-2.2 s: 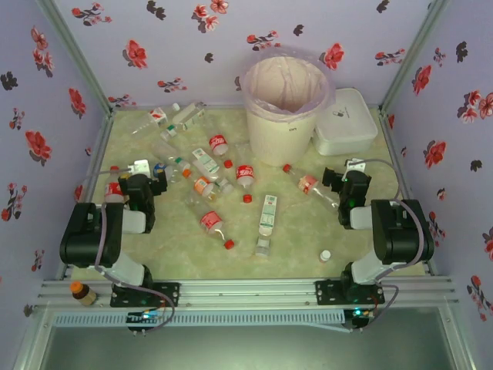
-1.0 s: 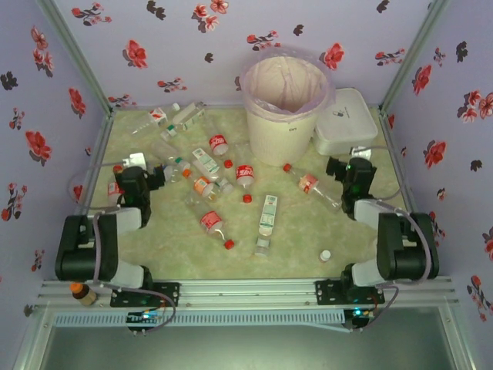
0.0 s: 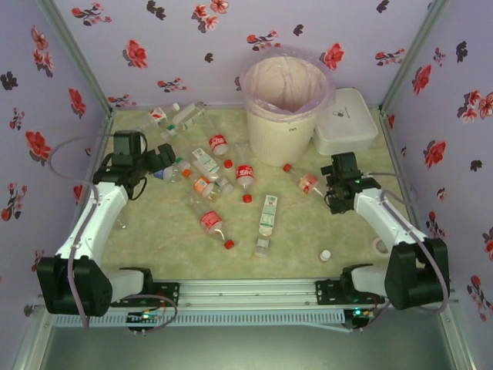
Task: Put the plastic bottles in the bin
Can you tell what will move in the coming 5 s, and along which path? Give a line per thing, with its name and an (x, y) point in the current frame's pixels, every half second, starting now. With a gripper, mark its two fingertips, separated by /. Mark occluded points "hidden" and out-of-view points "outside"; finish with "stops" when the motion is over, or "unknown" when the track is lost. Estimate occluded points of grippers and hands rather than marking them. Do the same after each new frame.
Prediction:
clear bottle with red cap and orange-red label: (313, 188) (309, 185) (319, 184) (356, 156) (361, 82) (313, 67) (287, 89) (286, 103) (283, 111) (279, 109) (279, 109)
cola bottle with red cap: (209, 219) (209, 219) (209, 219) (209, 219) (209, 219) (209, 219) (209, 219) (209, 219) (209, 219) (209, 218) (214, 207)
robot's left gripper: (142, 163)/(168, 153) (141, 162)/(167, 151) (140, 163)/(166, 150) (143, 157)/(167, 144) (156, 160)/(181, 149) (177, 180)/(201, 172) (188, 204)/(214, 199) (198, 220)/(226, 216) (199, 232)/(226, 226) (207, 231)/(227, 226) (202, 224)/(218, 220)
robot's right gripper: (328, 176)/(335, 202) (316, 175)/(318, 198) (320, 179)/(322, 192) (364, 150)/(369, 161) (384, 68)/(393, 76) (303, 40)/(314, 43) (279, 87)/(288, 87) (274, 100)/(292, 100) (276, 82)/(304, 82) (303, 70)/(335, 75) (314, 103)/(339, 114)

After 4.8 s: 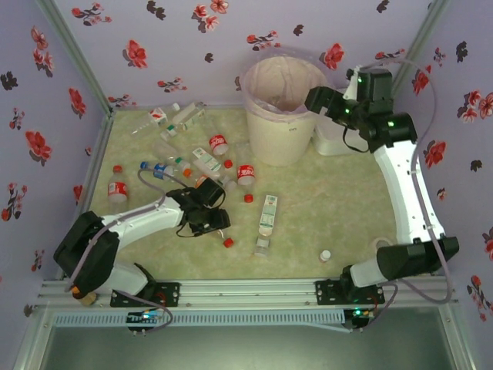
cola bottle with red cap: (210, 217) (221, 190) (233, 163) (243, 139) (251, 127) (292, 77) (295, 83) (291, 106) (290, 112) stops
robot's left gripper: (209, 230)/(225, 225) (205, 187)/(221, 186) (236, 164)/(248, 169) (243, 161)/(251, 167) (240, 155)/(252, 164) (203, 156)/(227, 155) (177, 169)/(204, 162) (175, 171)/(202, 164) (173, 169)/(201, 163) (140, 139)/(169, 135) (117, 125)/(141, 118)
robot's right gripper: (310, 98)/(336, 109) (303, 117)/(323, 126) (255, 135)/(269, 139) (238, 129)/(250, 133) (243, 119)/(250, 120) (292, 59)/(301, 60) (292, 62)/(302, 62) (283, 102)/(291, 101) (274, 112)/(298, 109) (283, 70)/(313, 68) (313, 96)/(345, 98)

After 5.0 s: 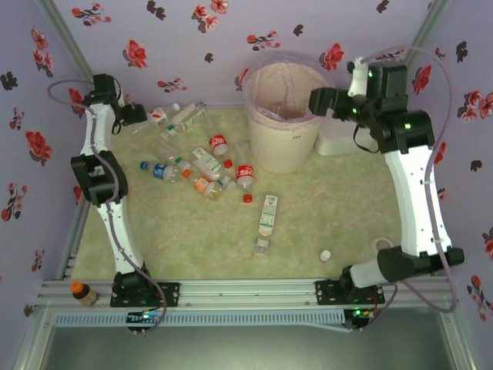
white-capped bottle with red and white label: (153, 119) (155, 116) (157, 119) (158, 119) (159, 119) (157, 116) (160, 95) (195, 96) (227, 123) (232, 121) (245, 104)
robot's left gripper: (117, 125)/(141, 118) (129, 131)/(150, 123) (126, 124)/(146, 115) (134, 123)/(153, 115) (143, 129)/(164, 125) (147, 137)/(160, 135) (136, 114)/(148, 110) (200, 118)/(212, 120) (222, 138)/(233, 142) (221, 140)/(233, 146) (210, 138)/(234, 148)
robot's right gripper: (314, 97)/(345, 100) (324, 132)/(354, 138) (326, 139)/(357, 146) (326, 140)/(356, 149) (326, 141)/(356, 150) (326, 141)/(355, 151) (324, 119)/(351, 129) (288, 87)/(309, 91) (231, 96)/(253, 98) (233, 93)/(242, 95) (253, 68)/(261, 70)

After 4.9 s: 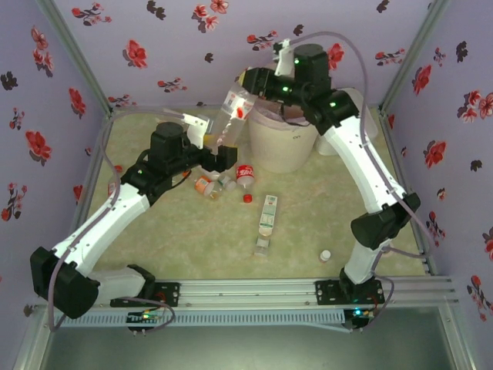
cola bottle with red cap: hidden (291, 113) (291, 113) hidden hidden hidden (300, 107) hidden hidden hidden hidden
white-capped bottle with red and white label: (233, 113) (290, 70) (294, 80) (288, 103) (283, 110) (280, 110) stops
cola bottle with red cap: (117, 197) (117, 197) (117, 197) (117, 197) (117, 197) (117, 197) (117, 197) (144, 170) (170, 143) (200, 126) (234, 126)
robot's left gripper: (214, 138)/(237, 148) (168, 156)/(197, 154) (129, 192)/(159, 183) (106, 201)/(134, 185) (100, 216)/(125, 197) (101, 220)/(125, 201) (107, 224)/(130, 206) (117, 216)/(130, 206) (143, 179)/(154, 173) (208, 147)/(218, 147) (238, 146)/(246, 149)
robot's right gripper: (242, 79)/(250, 81) (304, 37)/(313, 40) (300, 53)/(310, 54) (286, 87)/(295, 88) (277, 101)/(295, 104) (280, 88)/(305, 94) (285, 87)/(310, 92) (299, 94)/(324, 101) (302, 103)/(326, 109) (254, 95)/(273, 99) (245, 87)/(254, 91)

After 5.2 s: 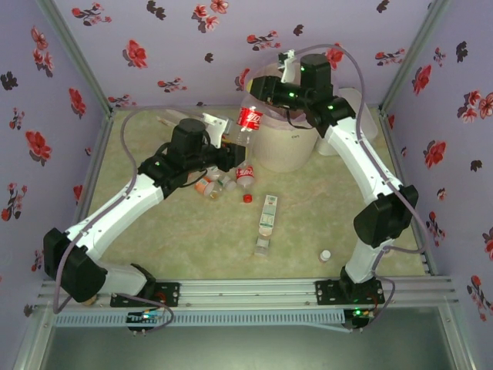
cola bottle with red cap: (247, 126) (262, 112) (278, 98) (286, 93) (280, 107) (282, 113) stops
square bottle with green and white label: (266, 225) (266, 225) (266, 225) (266, 225) (266, 225) (266, 225) (266, 225) (266, 225) (266, 225) (267, 224) (258, 211)
robot's left gripper: (237, 146)/(246, 149) (224, 141)/(248, 148) (184, 158)/(209, 153) (183, 165)/(208, 159) (182, 169)/(207, 163) (185, 171)/(210, 165) (194, 175)/(220, 172) (236, 208)/(263, 215) (249, 238)/(274, 246) (252, 248)/(264, 252) (255, 234)/(265, 238)
robot's right gripper: (248, 87)/(253, 89) (273, 56)/(279, 58) (311, 17)/(320, 17) (284, 62)/(292, 62) (273, 99)/(281, 99) (262, 104)/(285, 106) (284, 77)/(314, 78) (330, 125)/(356, 139) (331, 142)/(351, 159) (341, 144)/(359, 162) (331, 140)/(349, 155)

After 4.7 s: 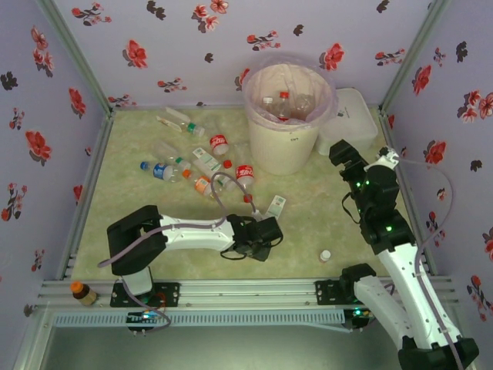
square bottle with green and white label: (267, 224) (252, 203) (236, 182) (236, 176) (249, 156) (294, 81) (307, 86) (297, 106) stops
robot's left gripper: (253, 247)/(263, 250) (244, 223)/(254, 227) (224, 205)/(234, 209) (230, 209)/(238, 214) (222, 204)/(245, 216) (200, 213)/(227, 216) (197, 217)/(225, 217) (196, 219)/(224, 219) (195, 220)/(223, 219) (187, 220)/(215, 217) (150, 189)/(178, 178)
robot's right gripper: (341, 142)/(358, 160) (316, 134)/(334, 145) (258, 151)/(277, 151) (240, 161)/(253, 158) (249, 140)/(258, 137) (311, 59)/(327, 56) (305, 69)/(318, 67) (293, 106)/(303, 104) (288, 111)/(301, 108) (293, 83)/(324, 79) (300, 99)/(329, 103)

